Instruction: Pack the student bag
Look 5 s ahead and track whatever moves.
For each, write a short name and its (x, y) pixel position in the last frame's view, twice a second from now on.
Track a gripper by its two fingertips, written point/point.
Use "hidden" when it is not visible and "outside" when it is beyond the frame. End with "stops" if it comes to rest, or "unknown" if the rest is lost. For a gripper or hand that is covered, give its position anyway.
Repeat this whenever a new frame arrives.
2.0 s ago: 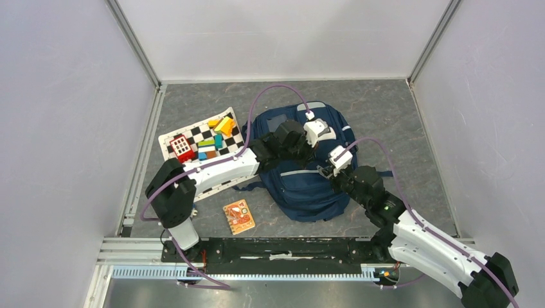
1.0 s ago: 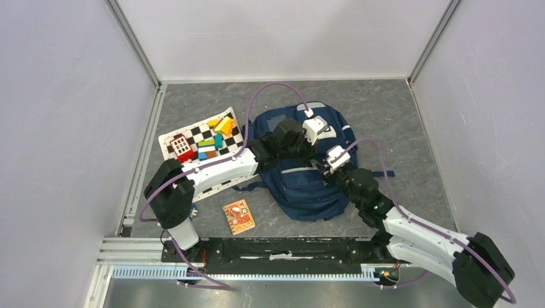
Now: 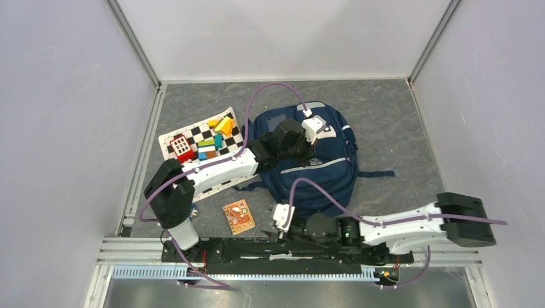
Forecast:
robot's right gripper: (261, 228)/(267, 209) (237, 230)/(241, 215) (239, 226)/(243, 213) (232, 222)/(235, 208) (230, 220)/(233, 207) (225, 215)/(226, 207) (228, 208)/(228, 208) (251, 213)/(251, 213) (298, 188)/(298, 188) (327, 157)/(327, 157) (314, 157)/(314, 157)

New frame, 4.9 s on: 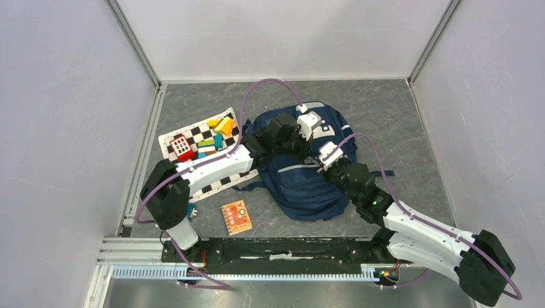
robot's left gripper: (311, 152)/(311, 152) (311, 152)/(311, 152) (312, 152)/(312, 152) (311, 152)/(311, 152) (311, 152)/(311, 152) (311, 152)/(311, 152) (307, 148)/(315, 154) (280, 143)/(301, 152) (265, 174)/(286, 174) (272, 171)/(287, 170) (284, 181)/(290, 181)
robot's right gripper: (315, 156)/(315, 156) (315, 159)/(315, 159) (307, 159)/(316, 152) (311, 170)/(325, 159) (317, 167)/(321, 164) (311, 156)/(314, 154) (315, 174)/(332, 162) (325, 158)/(347, 149) (315, 172)/(329, 165) (318, 179)/(334, 171) (336, 175)/(360, 173)

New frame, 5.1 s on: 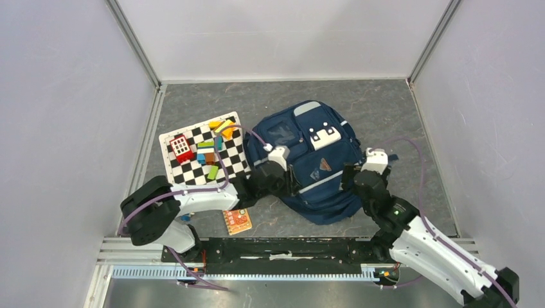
navy blue backpack: (306, 161) (314, 169) (315, 168) (315, 175) (309, 191) (306, 192) (305, 190) (305, 189) (306, 188) (309, 181) (313, 176)
robot's left gripper: (296, 187)/(302, 187) (298, 186)/(316, 193) (297, 172)/(311, 178) (330, 194)/(341, 203) (311, 175)/(331, 187) (304, 151)/(324, 162) (284, 128)/(304, 135) (299, 133)/(316, 139) (308, 137)/(310, 138) (300, 113)/(302, 114) (290, 130)/(292, 131)
robot's right gripper: (343, 174)/(368, 175) (345, 184)/(367, 190) (355, 178)/(358, 178) (350, 144)/(350, 144) (337, 145)/(355, 140) (337, 166)/(354, 159) (346, 158)/(356, 155) (347, 153)/(353, 152) (346, 153)/(346, 153) (344, 130)/(344, 130) (344, 137)/(344, 137)

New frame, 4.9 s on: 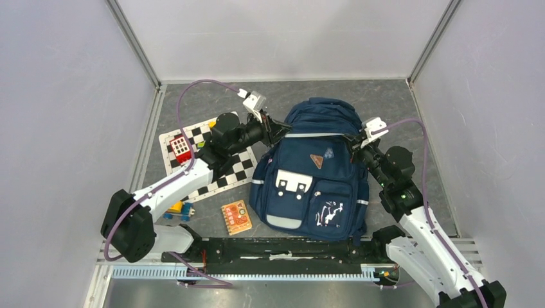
navy blue backpack: (313, 172) (314, 183) (314, 186) stops
robot's left gripper: (290, 126)/(292, 127) (290, 120)/(290, 120) (285, 133)/(295, 137) (282, 144)/(298, 148) (283, 147)/(300, 150) (286, 148)/(300, 150) (288, 149)/(298, 150) (290, 150)/(294, 151) (291, 152)/(295, 152) (290, 155)/(307, 160) (298, 125)/(313, 128)
robot's right gripper: (344, 133)/(344, 133) (348, 139)/(359, 136) (346, 157)/(356, 157) (347, 155)/(353, 155) (348, 154)/(353, 154) (348, 153)/(351, 153) (346, 154)/(348, 154) (334, 149)/(334, 149) (342, 147)/(351, 148) (352, 146)/(373, 150) (349, 155)/(369, 159)

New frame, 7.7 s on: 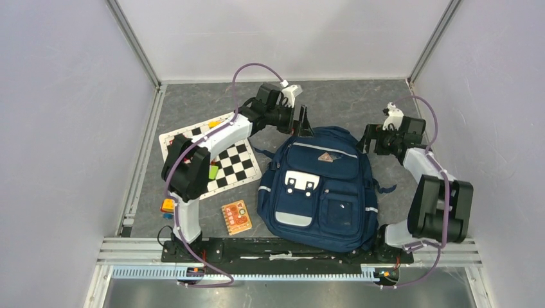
navy blue backpack: (319, 190) (319, 188) (319, 185) (314, 168) (308, 168) (303, 171) stops
robot's left gripper: (299, 131)/(314, 135) (293, 128)/(307, 133) (287, 126)/(302, 132) (284, 101)/(300, 112) (293, 118)/(294, 119) (279, 128)/(280, 129) (274, 128)/(275, 128) stops
robot's right gripper: (356, 145)/(375, 145) (338, 138)/(349, 135) (329, 124)/(329, 124) (321, 100)/(321, 100) (317, 99)/(317, 99) (340, 94)/(361, 78) (330, 148)/(341, 142) (312, 151)/(321, 147) (313, 143)/(320, 140) (311, 141)/(311, 141) (308, 143)/(308, 143)

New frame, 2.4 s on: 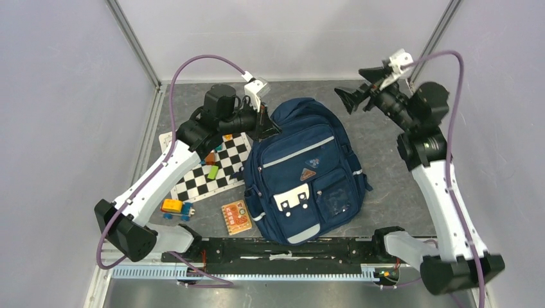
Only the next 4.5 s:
robot's left gripper: (280, 128)/(281, 129) (274, 127)/(275, 128) (274, 128)/(275, 128) (274, 128)/(276, 128) (274, 128)/(276, 128) (274, 128)/(275, 128) (273, 128)/(275, 129) (273, 128)/(274, 129) (273, 128)/(274, 128) (268, 131)/(270, 132)
robot's right gripper: (337, 87)/(358, 71) (332, 145)/(343, 138) (313, 152)/(323, 147) (312, 143)/(320, 140) (311, 142)/(311, 141) (309, 143)/(309, 143) (308, 144)/(308, 144) (291, 157)/(291, 157) (245, 196)/(245, 196) (268, 176)/(286, 160)

